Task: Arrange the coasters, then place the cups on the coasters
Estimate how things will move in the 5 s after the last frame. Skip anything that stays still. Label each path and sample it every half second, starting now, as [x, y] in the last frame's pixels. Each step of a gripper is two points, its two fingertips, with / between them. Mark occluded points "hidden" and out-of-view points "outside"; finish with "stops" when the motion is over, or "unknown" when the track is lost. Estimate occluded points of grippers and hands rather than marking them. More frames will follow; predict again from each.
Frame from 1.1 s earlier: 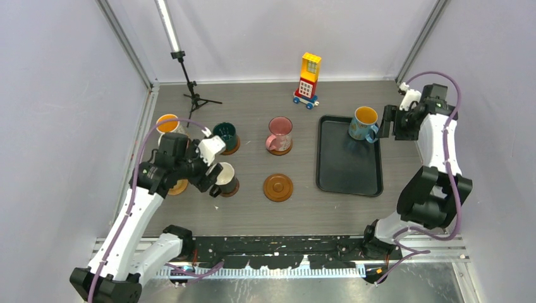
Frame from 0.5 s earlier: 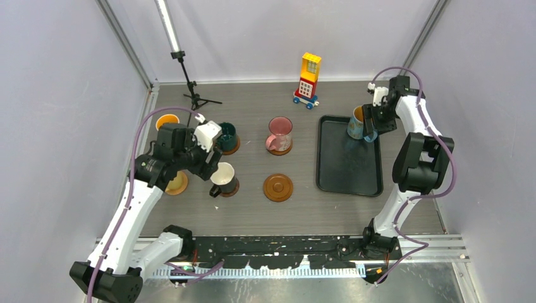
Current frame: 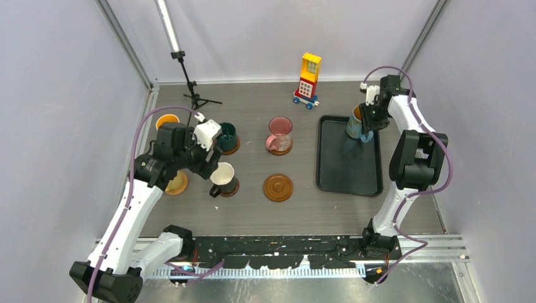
blue mug with orange interior: [360, 125] [362, 135] [328, 141] [308, 154] [290, 165] [280, 173] [280, 176] stops
robot's left gripper: [201, 152]/[217, 165] [201, 147]/[218, 159] [200, 139]/[219, 149] [198, 138]/[218, 147] [198, 138]/[218, 147] [198, 138]/[218, 146] [198, 140]/[218, 149] stops
robot's right gripper: [363, 133]/[370, 132] [364, 139]/[369, 140] [331, 148]/[336, 149] [300, 171]/[304, 171] [287, 179]/[291, 177] [286, 183]/[290, 181] [285, 185]/[289, 183] [281, 193]/[293, 185] [286, 205]/[299, 193] [283, 211]/[294, 199] [294, 204]/[299, 194]

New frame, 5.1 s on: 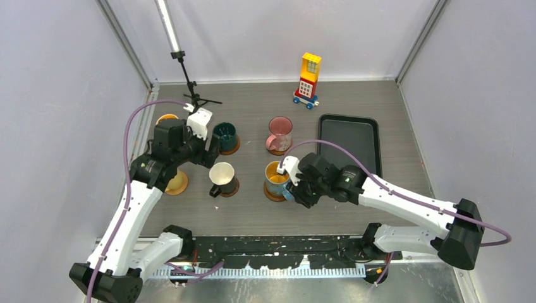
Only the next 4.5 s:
black rectangular tray: [349, 154] [349, 154] [349, 154] [349, 154] [349, 154] [349, 154] [349, 154] [349, 156] [347, 161] [347, 165]
robot's left gripper: [199, 143]/[218, 152] [199, 143]/[218, 152] [199, 143]/[219, 153] [203, 144]/[221, 154] [202, 145]/[221, 155] [206, 137]/[227, 150] [208, 133]/[229, 145] [208, 134]/[229, 146] [207, 135]/[228, 146] [202, 129]/[225, 138]
robot's right gripper: [297, 201]/[301, 194] [298, 195]/[299, 193] [285, 198]/[286, 196] [275, 203]/[276, 201] [267, 201]/[268, 198] [276, 158]/[285, 148] [339, 169]/[348, 163] [335, 181]/[343, 174] [336, 200]/[343, 191] [332, 160]/[343, 153]

